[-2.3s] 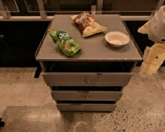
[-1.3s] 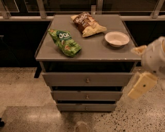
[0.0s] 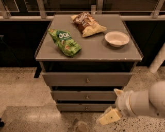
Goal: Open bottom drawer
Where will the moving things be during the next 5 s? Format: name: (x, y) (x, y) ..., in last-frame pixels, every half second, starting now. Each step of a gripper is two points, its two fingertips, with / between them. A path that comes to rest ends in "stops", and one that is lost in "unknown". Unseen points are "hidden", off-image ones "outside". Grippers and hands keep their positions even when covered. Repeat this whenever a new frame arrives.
white robot gripper with yellow fingers: (114, 89)/(97, 122) (112, 93)/(95, 119) (110, 96)/(92, 117) (107, 99)/(90, 114) (101, 102)/(93, 109) (97, 104)/(95, 106) (94, 106)/(93, 108) (93, 107)/(91, 108) (91, 109)/(90, 110) (90, 110)/(89, 112) (91, 107)/(90, 109)

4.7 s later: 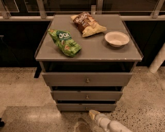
gray wooden drawer with brass knob: (86, 106) (86, 106) (86, 106) (86, 106) (86, 106) (86, 106) (86, 106) (86, 106) (86, 107) (86, 108) (86, 110)
white robot gripper with yellow fingers: (90, 110)/(89, 111) (91, 106)/(90, 107) (92, 105)/(90, 106) (92, 105)/(91, 106) (93, 104)/(92, 105) (95, 101)/(94, 102) (96, 100)/(95, 101) (97, 101)/(96, 102) (98, 102)/(96, 102) (98, 103)/(97, 104) (97, 106)/(96, 107)

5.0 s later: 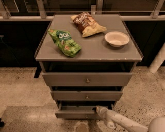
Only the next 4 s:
gray wooden drawer with brass knob: (86, 110) (86, 111) (86, 112) (86, 113) (86, 115) (86, 117) (86, 118) stops
white robot gripper with yellow fingers: (97, 106)/(96, 107) (97, 106)/(96, 107) (97, 109)/(96, 110) (98, 111)/(97, 113) (99, 115)/(98, 117) (100, 118)/(99, 119) (101, 120)/(100, 121) (102, 114)/(101, 115) (102, 108)/(101, 110)

